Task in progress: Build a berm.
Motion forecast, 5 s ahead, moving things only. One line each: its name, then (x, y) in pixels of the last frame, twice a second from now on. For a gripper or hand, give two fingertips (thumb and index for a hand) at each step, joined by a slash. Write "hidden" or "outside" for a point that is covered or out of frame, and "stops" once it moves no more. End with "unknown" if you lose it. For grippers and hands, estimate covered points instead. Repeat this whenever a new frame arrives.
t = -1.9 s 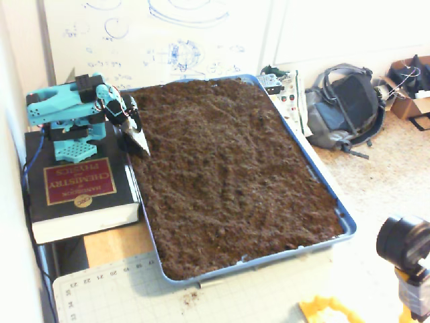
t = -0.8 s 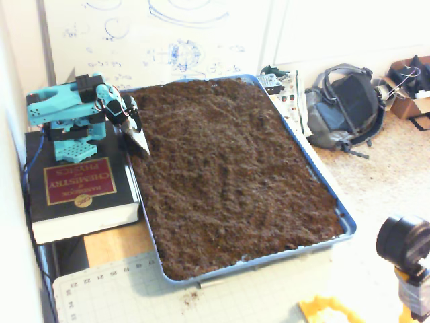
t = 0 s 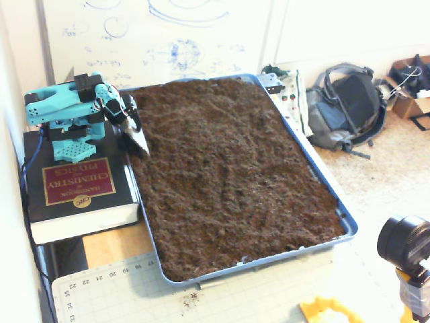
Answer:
hand on the left: outside outside outside outside outside (334, 157)/(316, 152) (299, 110)/(283, 105) (300, 96)/(286, 93) (295, 94)/(278, 91) (304, 87)/(287, 91) (300, 84)/(280, 93)
hand on the right: outside outside outside outside outside (376, 143)/(353, 146) (302, 108)/(286, 104) (309, 97)/(291, 95) (305, 95)/(288, 92) (311, 89)/(293, 92) (301, 82)/(278, 94)

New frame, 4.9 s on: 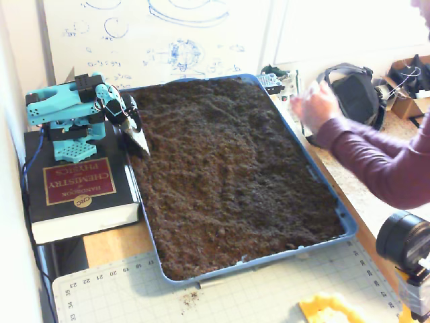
metal scraper blade: (136, 137) (136, 137) (136, 137) (136, 137) (136, 137) (137, 134) (141, 124) (145, 113) (147, 106) (141, 110) (138, 114)
robot gripper: (136, 133)/(140, 131) (136, 133)/(140, 131) (136, 133)/(140, 131) (136, 133)/(140, 131) (136, 133)/(140, 131) (136, 131)/(141, 129) (139, 121)/(144, 119) (143, 110)/(147, 108) (144, 103)/(148, 101) (140, 107)/(145, 106) (138, 111)/(144, 111)
hand on the left: (318, 82)/(300, 93) (228, 92)/(198, 94) (236, 114)/(213, 117) (278, 138)/(259, 139) (417, 165)/(398, 157) outside outside outside outside outside outside
hand on the right: (316, 85)/(292, 99) (242, 70)/(220, 77) (244, 80)/(221, 95) (273, 89)/(249, 108) (380, 98)/(361, 103) outside outside outside outside outside outside

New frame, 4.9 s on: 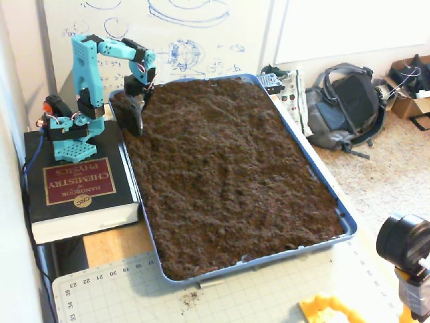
metal scraper blade: (136, 114) (142, 113) (149, 112) (163, 110) (178, 107) (180, 104) (165, 102) (150, 120) (151, 129) (159, 132) (175, 126)
robot gripper: (137, 111)/(142, 110) (143, 111)/(148, 111) (150, 111)/(155, 111) (164, 107)/(169, 107) (178, 104)/(183, 102) (181, 101)/(186, 99) (165, 99)/(171, 98) (151, 118)/(157, 119) (153, 127)/(159, 128) (161, 131)/(166, 131) (176, 124)/(182, 123)

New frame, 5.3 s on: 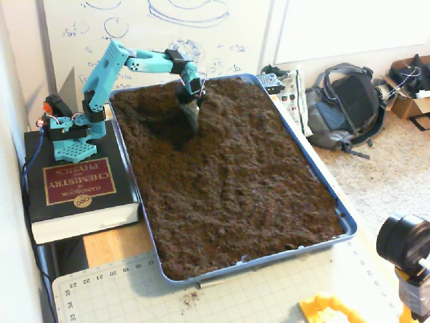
metal scraper blade: (191, 115) (187, 118) (162, 122) (163, 137) (158, 151) (167, 156) (178, 160) (194, 153) (203, 145) (197, 140) (182, 137)
robot gripper: (192, 113)/(198, 112) (188, 116)/(194, 115) (165, 119)/(171, 120) (166, 135)/(172, 136) (160, 149)/(165, 150) (169, 154)/(175, 155) (180, 157)/(186, 157) (196, 150)/(202, 148) (204, 141)/(210, 138) (198, 136)/(204, 133) (183, 133)/(189, 131)

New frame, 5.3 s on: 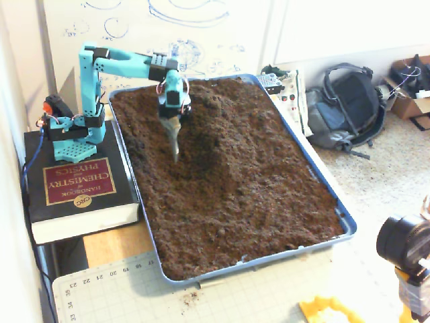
metal scraper blade: (173, 135) (170, 161) (170, 170) (182, 164) (194, 157) (206, 151) (216, 124) (225, 98) (229, 87) (228, 87) (226, 93)
robot gripper: (173, 131)/(179, 130) (171, 158)/(177, 157) (171, 168)/(177, 166) (183, 161)/(189, 159) (196, 154)/(202, 152) (208, 147)/(214, 145) (215, 121)/(220, 119) (222, 95)/(226, 93) (223, 84)/(227, 81) (221, 83)/(226, 80) (219, 89)/(224, 87)

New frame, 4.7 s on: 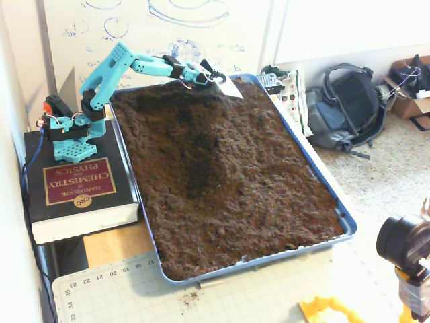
metal scraper blade: (228, 87) (225, 97) (219, 104) (221, 100) (230, 91) (238, 101) (243, 120) (235, 126) (228, 127) (226, 121) (230, 114)
robot gripper: (220, 83)/(225, 80) (218, 94)/(223, 91) (214, 100)/(219, 98) (217, 96)/(221, 93) (225, 87)/(229, 84) (233, 97)/(238, 94) (239, 117)/(244, 115) (232, 122)/(237, 120) (226, 124)/(231, 122) (224, 118)/(229, 115) (226, 108)/(231, 106)

